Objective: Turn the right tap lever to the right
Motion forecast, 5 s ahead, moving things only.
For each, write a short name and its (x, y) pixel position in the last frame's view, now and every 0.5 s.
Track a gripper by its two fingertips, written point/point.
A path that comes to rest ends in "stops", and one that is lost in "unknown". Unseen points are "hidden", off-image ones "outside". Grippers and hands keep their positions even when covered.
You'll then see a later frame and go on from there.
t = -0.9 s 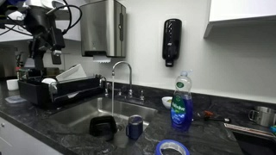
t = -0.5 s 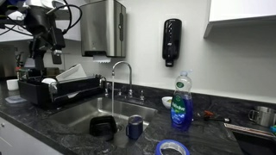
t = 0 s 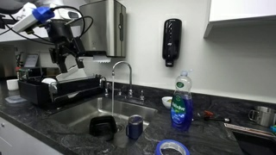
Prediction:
gripper: (81, 68)/(66, 73) (108, 81)/(93, 82) (122, 84)/(107, 86) (122, 87)/(107, 87) (131, 94)/(118, 93) (137, 93)/(124, 92) (140, 91)/(128, 91) (142, 92)/(129, 94) (143, 92)/(131, 95) (145, 92)/(133, 95) (148, 91)/(136, 95)

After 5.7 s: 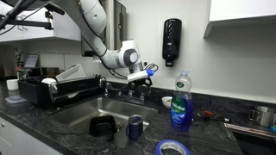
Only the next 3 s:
gripper: (149, 91)/(136, 95) (144, 91)/(132, 93) (135, 91)/(122, 93) (119, 88)/(106, 91) (98, 82)/(86, 84) (96, 75)/(84, 75) (102, 72)/(88, 72)

